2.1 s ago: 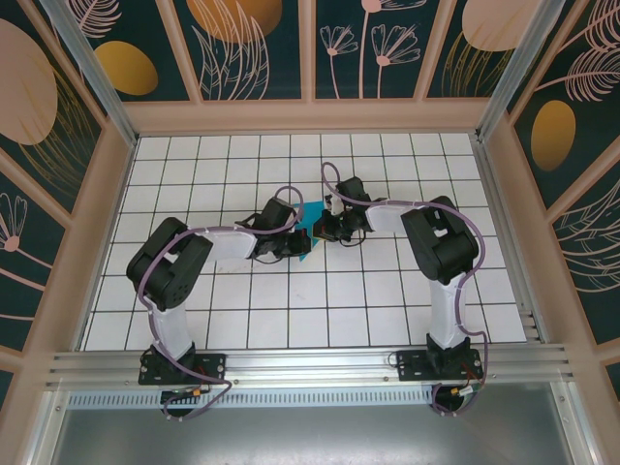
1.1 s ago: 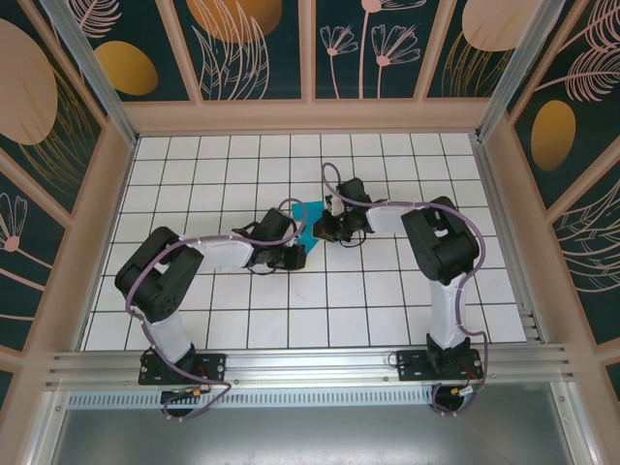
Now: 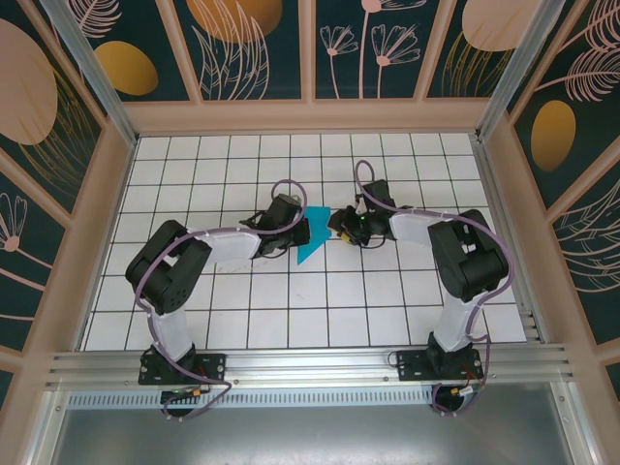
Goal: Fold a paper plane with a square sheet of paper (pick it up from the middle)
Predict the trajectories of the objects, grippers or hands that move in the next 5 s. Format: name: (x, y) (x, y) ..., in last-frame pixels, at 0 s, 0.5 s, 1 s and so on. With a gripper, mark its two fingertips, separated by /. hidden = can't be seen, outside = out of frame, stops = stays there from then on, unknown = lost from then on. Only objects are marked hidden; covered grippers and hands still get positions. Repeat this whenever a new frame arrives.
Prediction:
teal folded paper: (313, 230) (313, 230) (313, 230) (312, 229) (315, 227) (322, 222) (325, 218) (324, 217) (325, 220) (326, 225) (327, 228)
robot's left gripper: (306, 233)/(306, 233) (302, 236)/(302, 236) (302, 236)/(302, 236) (302, 236)/(302, 236) (294, 223)/(304, 222) (295, 219)/(313, 225) (304, 228)/(317, 237) (306, 230)/(314, 235) (309, 231)/(312, 233) (310, 239)/(313, 240) (314, 243)/(316, 244)
robot's right gripper: (329, 227)/(338, 234) (323, 232)/(332, 239) (321, 233)/(329, 238) (319, 234)/(323, 238) (325, 229)/(325, 229) (328, 220)/(328, 220) (326, 221)/(326, 221) (322, 220)/(322, 220) (316, 218)/(323, 227) (326, 214)/(337, 222) (323, 222)/(332, 228)

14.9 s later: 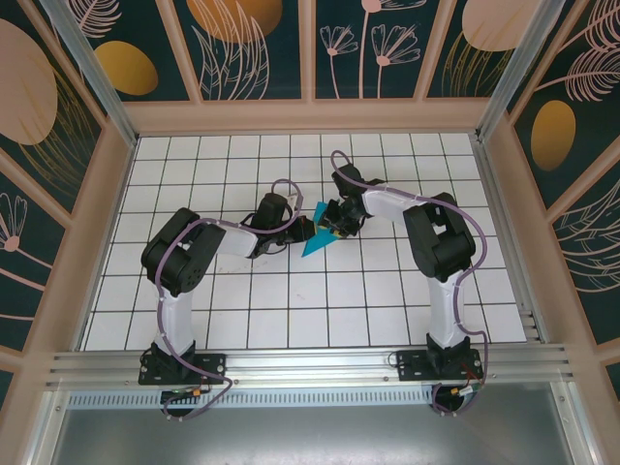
robot's right gripper: (325, 231)/(334, 236) (325, 231)/(334, 236) (324, 227)/(333, 232) (330, 216)/(331, 216) (324, 225)/(325, 225) stops

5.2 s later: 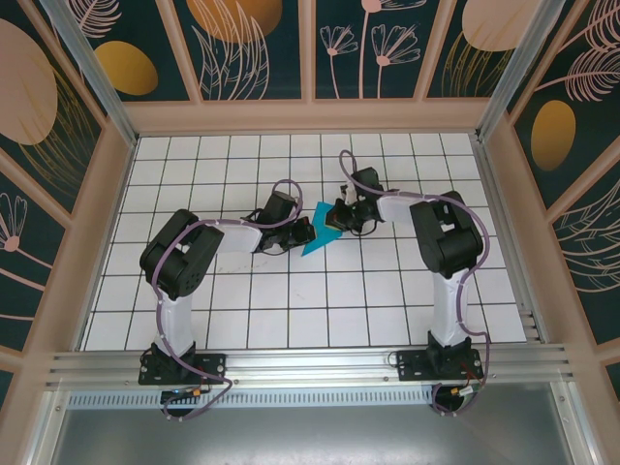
robot's right gripper: (327, 224)/(327, 224) (336, 211)/(336, 211) (325, 218)/(325, 218) (353, 187)/(354, 187) (326, 219)/(326, 219) (345, 201)/(346, 202) (331, 214)/(331, 214) (323, 226)/(323, 226) stops

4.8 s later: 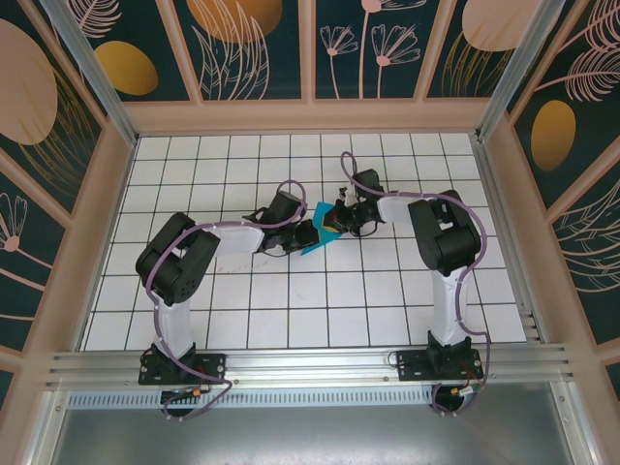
robot's left gripper: (315, 240)/(317, 240) (312, 242)/(314, 242) (312, 244)/(312, 244) (307, 249)/(308, 249) (303, 254)/(304, 254) (299, 255)/(299, 255) (310, 240)/(311, 240) (307, 247)/(308, 247) stops
robot's right gripper: (324, 226)/(324, 227) (324, 227)/(324, 227) (324, 226)/(324, 227) (324, 227)/(324, 227) (324, 227)/(324, 227) (324, 227)/(324, 227) (324, 227)/(324, 227) (324, 226)/(324, 226) (321, 219)/(322, 219) (314, 234)/(314, 234) (315, 239)/(315, 239)

